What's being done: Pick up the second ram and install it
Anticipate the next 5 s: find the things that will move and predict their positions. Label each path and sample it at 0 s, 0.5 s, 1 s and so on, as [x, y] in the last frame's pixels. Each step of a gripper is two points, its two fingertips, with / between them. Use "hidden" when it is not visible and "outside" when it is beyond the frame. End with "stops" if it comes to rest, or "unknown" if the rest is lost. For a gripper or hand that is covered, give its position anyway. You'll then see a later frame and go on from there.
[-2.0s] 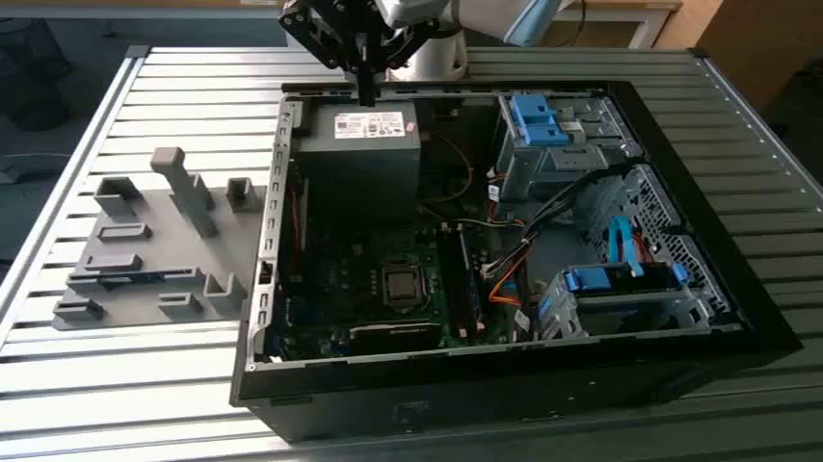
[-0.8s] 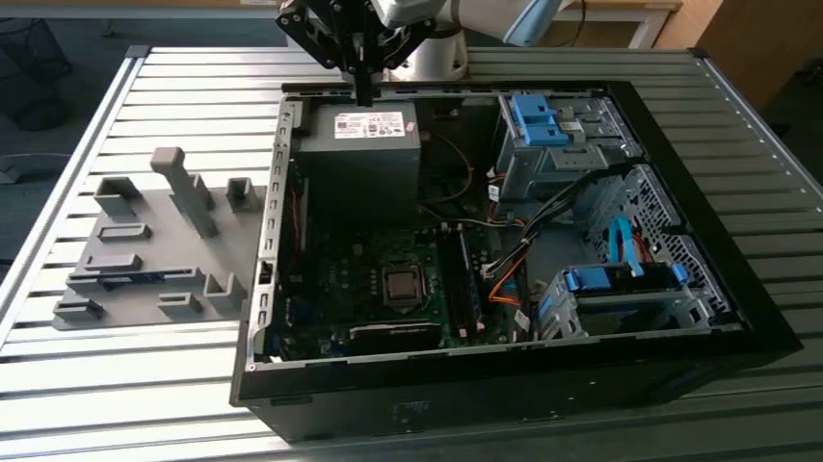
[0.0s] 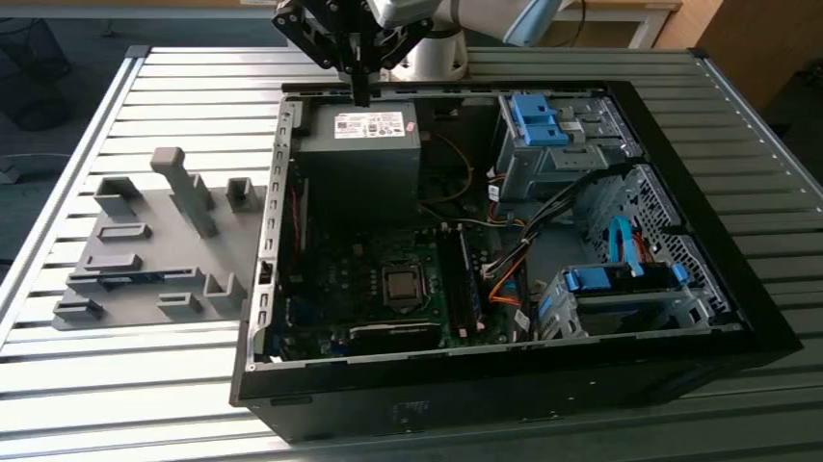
gripper: [361, 110]/[360, 110] [358, 110]/[357, 110] [355, 111]/[355, 111] [352, 111]/[351, 111] [349, 111]/[348, 111] [346, 111]/[346, 111] [344, 112]/[344, 112] stops

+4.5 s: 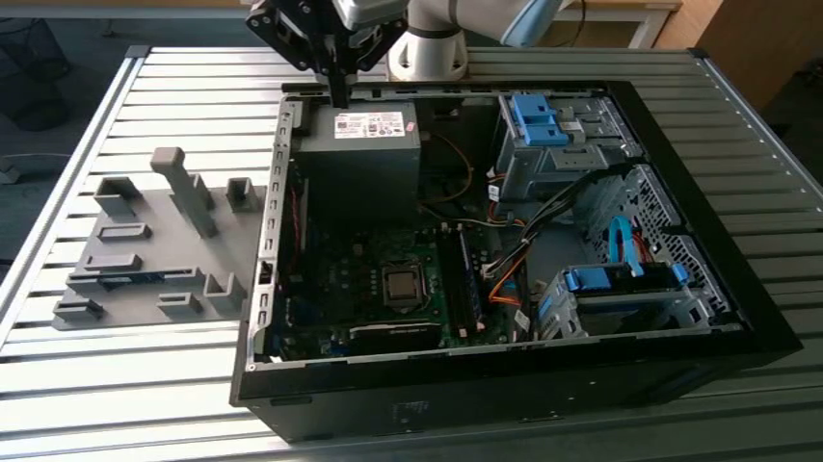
gripper: [340, 112]/[339, 112] [339, 112]/[338, 112] [337, 113]/[336, 113] [335, 113]/[335, 113] [334, 113]/[334, 113] [333, 113]/[332, 113] [330, 114]/[329, 114] [326, 114]/[325, 114] [323, 114]/[322, 114] stops

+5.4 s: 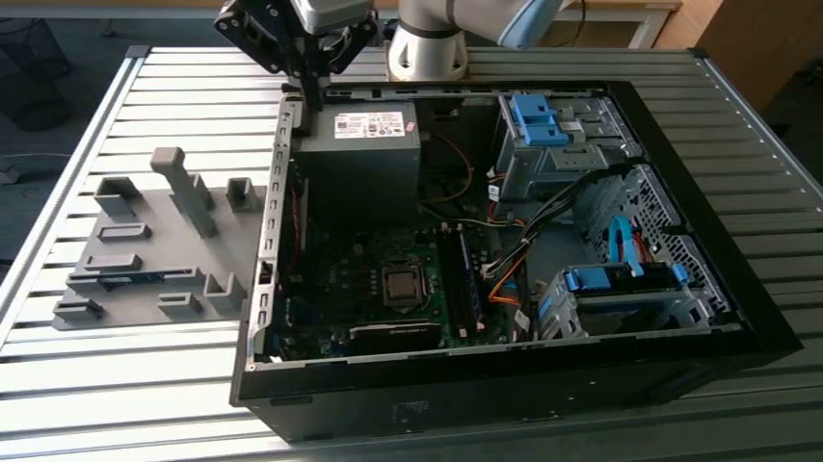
gripper: [315, 115]/[314, 115] [311, 115]/[310, 115] [307, 116]/[307, 116] [303, 116]/[303, 116] [300, 116]/[299, 116] [295, 116]/[295, 116] [290, 117]/[289, 117] [285, 117]/[284, 117] [279, 117]/[279, 117] [274, 117]/[273, 117] [268, 118]/[268, 118]

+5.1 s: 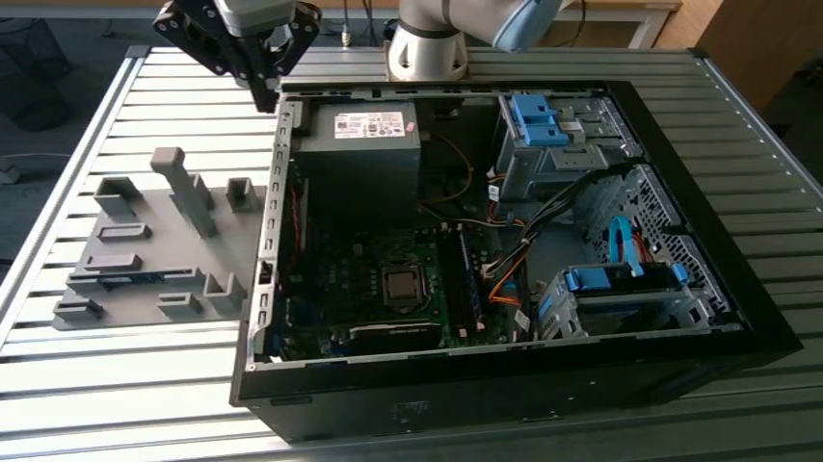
gripper: [267, 118]/[267, 118] [262, 118]/[261, 118] [257, 118]/[256, 118] [252, 118]/[251, 118] [246, 118]/[245, 118] [240, 119]/[239, 119] [234, 119]/[233, 119] [226, 119]/[226, 119] [219, 120]/[218, 120] [212, 120]/[211, 120] [205, 120]/[204, 120]

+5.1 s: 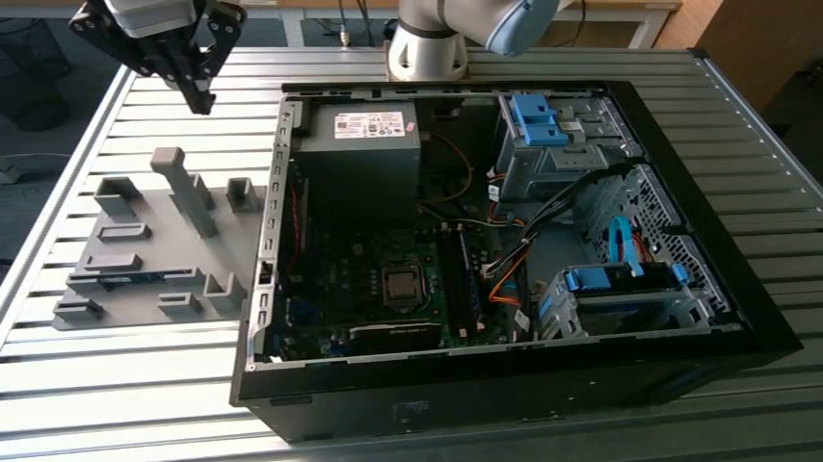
gripper: [203, 120]/[203, 120] [195, 121]/[195, 120] [186, 121]/[185, 121] [174, 121]/[173, 121] [154, 123]/[154, 123] [134, 128]/[134, 128] [116, 132]/[115, 132] [100, 135]/[99, 135] [87, 140]/[86, 140] [73, 149]/[72, 149] [57, 157]/[57, 157]

